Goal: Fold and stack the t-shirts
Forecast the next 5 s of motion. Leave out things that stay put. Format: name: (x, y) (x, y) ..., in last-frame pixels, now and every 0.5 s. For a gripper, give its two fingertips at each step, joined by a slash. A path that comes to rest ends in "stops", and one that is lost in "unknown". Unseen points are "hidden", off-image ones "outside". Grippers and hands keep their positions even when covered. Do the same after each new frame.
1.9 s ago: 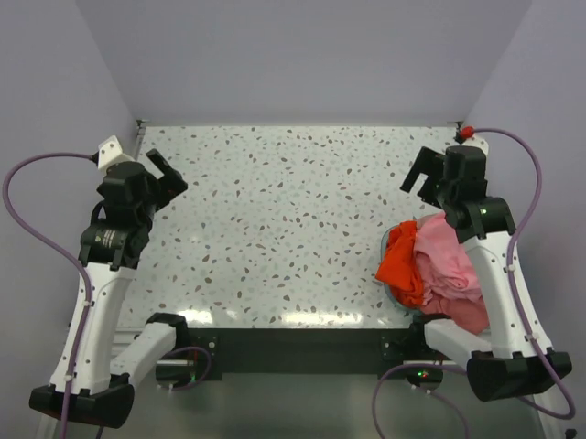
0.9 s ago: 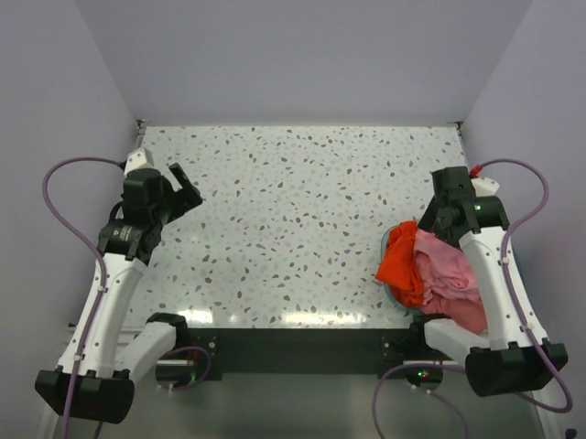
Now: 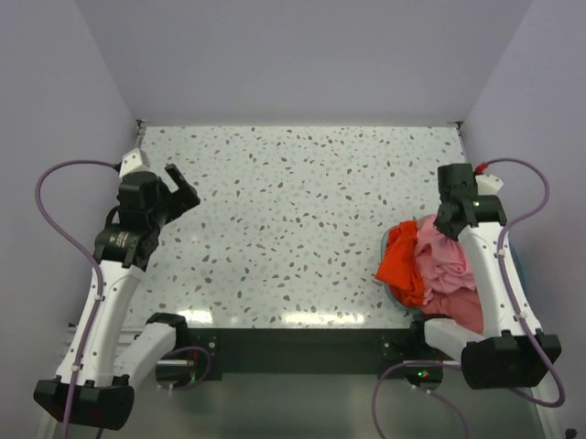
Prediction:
light pink t-shirt: (447, 254) (448, 186) (306, 124) (257, 211) (263, 239) (264, 245) (264, 245) (267, 241) (256, 241) stops
orange t-shirt: (403, 263) (388, 258) (387, 258) (387, 258) (387, 258) (387, 258) (387, 258) (387, 258) (387, 258) (388, 258) (395, 257)
dusty rose t-shirt: (462, 289) (465, 277) stops
robot's left gripper: (163, 207)/(194, 190) (166, 206)/(196, 190) (168, 201)/(198, 185) (163, 207)/(194, 190) (182, 242)/(210, 226) (199, 269)/(226, 254) (222, 288)/(240, 277) (214, 248)/(214, 248) (187, 246)/(213, 228) (182, 243)/(209, 223) (181, 249)/(208, 230)
robot's right gripper: (453, 232)/(453, 232) (462, 117)/(462, 117) (291, 85)/(291, 85) (314, 183)/(343, 182) (307, 219)/(337, 211) (309, 279)/(340, 270) (273, 254)/(302, 240) (273, 254)/(300, 238) (316, 254)/(346, 240) (371, 249)/(399, 243) (381, 244)/(385, 244)

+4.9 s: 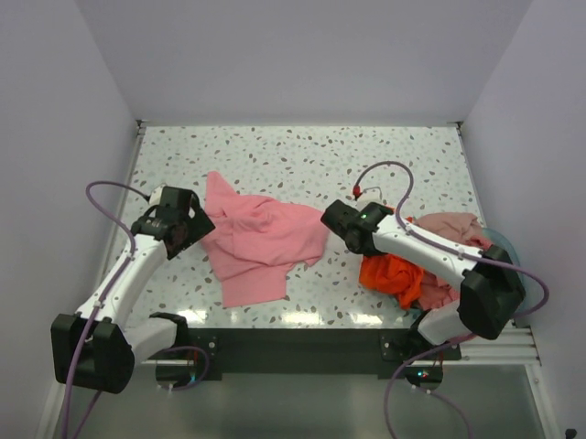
light pink t-shirt: (256, 241) (256, 241) (256, 241) (256, 241) (256, 241) (256, 241) (256, 241) (256, 241) (258, 239) (267, 232) (274, 219)
orange t-shirt: (392, 260) (414, 245) (424, 251) (423, 249) (424, 248) (430, 244) stops
robot's left gripper: (181, 248)/(208, 229) (182, 249)/(209, 230) (182, 250)/(210, 232) (183, 250)/(211, 232) (181, 259)/(209, 240) (188, 259)/(215, 241) (200, 249)/(214, 239) (209, 246)/(210, 245) (203, 248)/(203, 248) (196, 240)/(196, 240) (194, 203)/(194, 203)
robot's right gripper: (382, 246)/(385, 246) (447, 223)/(447, 224) (446, 268)/(446, 268) (439, 251)/(455, 261) (425, 215)/(462, 232) (255, 234)/(285, 226) (225, 229)/(250, 224) (236, 228)/(252, 225) (269, 221)/(269, 221) (358, 193)/(358, 193) (369, 177)/(369, 177)

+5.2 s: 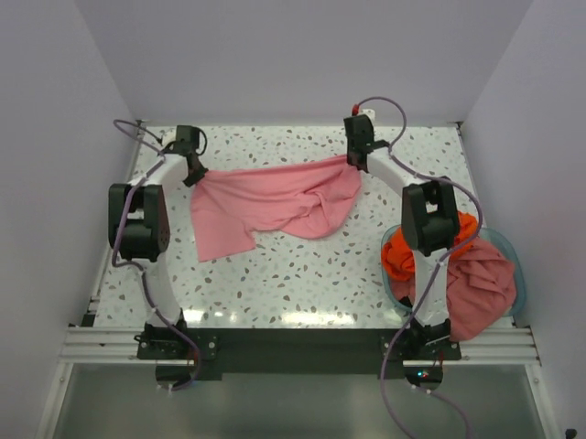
light pink t-shirt: (271, 202) (270, 191) (270, 188) (273, 192) (279, 199) (279, 199) (279, 199) (272, 192) (250, 174) (257, 181) (263, 199)
robot's left gripper: (194, 181)/(195, 180) (166, 194)/(191, 176) (187, 254)/(211, 235) (205, 233)/(205, 233) (195, 239)/(195, 239) (191, 236)/(191, 236) (194, 234)/(194, 234) (193, 207)/(193, 207) (135, 102)/(135, 102) (53, 82)/(53, 82) (159, 77)/(159, 77)
robot's right gripper: (360, 157)/(361, 157) (346, 158)/(376, 156) (324, 208)/(349, 206) (353, 228)/(369, 231) (363, 229)/(381, 233) (303, 243)/(325, 237) (300, 249)/(304, 247) (335, 230)/(335, 230) (390, 143)/(390, 143) (443, 124)/(443, 124) (384, 116)/(384, 116)

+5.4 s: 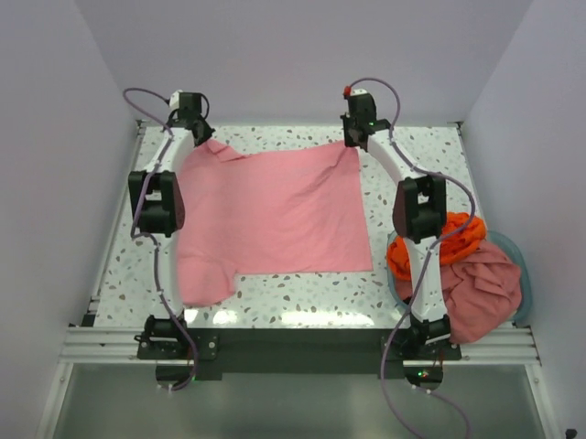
robot's left gripper: (206, 135)/(206, 135) (204, 136)/(204, 136) (195, 156)/(195, 156) (192, 180)/(192, 180) (190, 196)/(190, 196) (176, 230)/(199, 209) (199, 185)/(220, 167) (199, 176)/(220, 160) (200, 163)/(221, 147) (190, 156)/(213, 140) (190, 271)/(217, 253)
robot's right gripper: (352, 140)/(352, 140) (351, 139)/(351, 139) (361, 143)/(361, 143) (366, 157)/(366, 157) (371, 162)/(371, 162) (359, 186)/(386, 176) (325, 161)/(350, 159) (328, 172)/(354, 173) (335, 157)/(359, 160) (340, 151)/(367, 150) (348, 212)/(378, 214)

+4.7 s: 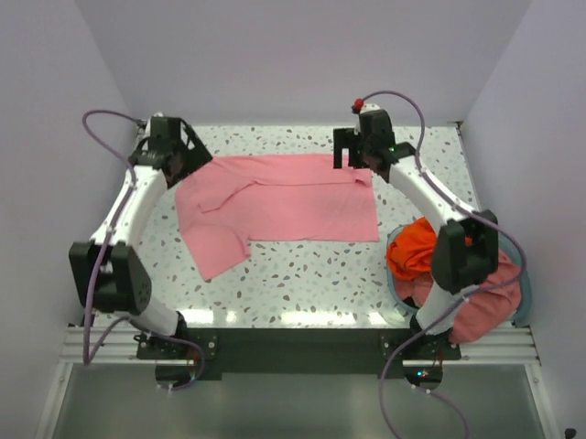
light pink t-shirt: (270, 204) (270, 204) (270, 204) (271, 202) (272, 201) (274, 199) (276, 195) (276, 187) (276, 183) stops
robot's left gripper: (182, 179)/(208, 161) (191, 287)/(217, 269) (204, 276)/(208, 274) (209, 263)/(209, 263) (209, 257)/(209, 257) (210, 239)/(210, 239) (214, 208)/(214, 208) (213, 178)/(213, 178) (199, 170)/(199, 170) (200, 164)/(202, 162) (190, 170)/(213, 153)
robot's right gripper: (337, 161)/(367, 159) (352, 216)/(382, 220) (357, 218)/(387, 224) (346, 233)/(376, 238) (355, 233)/(378, 242) (366, 234)/(368, 235) (363, 212)/(363, 212) (366, 180)/(366, 180) (369, 177)/(369, 177) (361, 169)/(373, 173) (346, 170)/(374, 175)

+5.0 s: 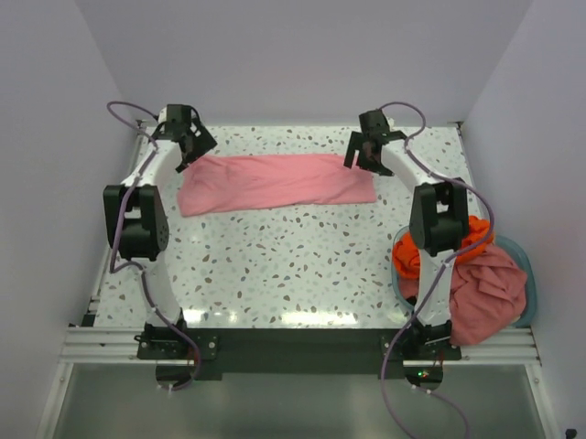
light pink t-shirt: (276, 182) (278, 189) (284, 202) (289, 215) (289, 214) (289, 214) (289, 214) (289, 214) (289, 210) (288, 193) (288, 187)
robot's left gripper: (189, 165)/(212, 148) (203, 195)/(226, 181) (231, 150)/(253, 138) (270, 144)/(289, 132) (266, 140)/(288, 128) (240, 225)/(265, 215) (251, 294)/(270, 286) (262, 294)/(262, 294) (265, 286)/(265, 286) (275, 236)/(275, 236) (272, 188)/(272, 188)
robot's right gripper: (351, 167)/(378, 173) (324, 185)/(351, 186) (294, 255)/(321, 250) (253, 314)/(275, 300) (261, 299)/(286, 283) (321, 289)/(350, 287) (314, 298)/(334, 299) (317, 296)/(320, 296) (319, 288)/(319, 288) (310, 230)/(310, 230) (305, 190)/(305, 190)

